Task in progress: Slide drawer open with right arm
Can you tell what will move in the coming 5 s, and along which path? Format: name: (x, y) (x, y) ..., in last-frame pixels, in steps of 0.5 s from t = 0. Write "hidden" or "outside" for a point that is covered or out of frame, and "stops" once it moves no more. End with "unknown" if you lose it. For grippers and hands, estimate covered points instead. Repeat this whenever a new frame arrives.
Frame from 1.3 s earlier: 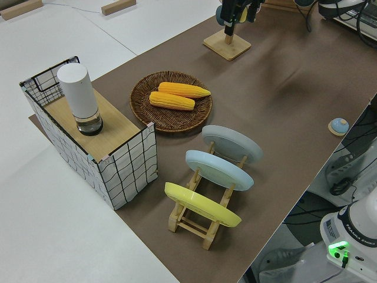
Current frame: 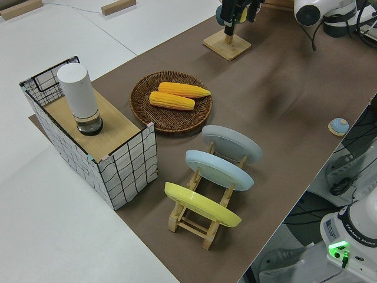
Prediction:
wooden drawer: (291, 1) (292, 1) (293, 2) (292, 2) (294, 2) (297, 2) (300, 2) (301, 2) stops

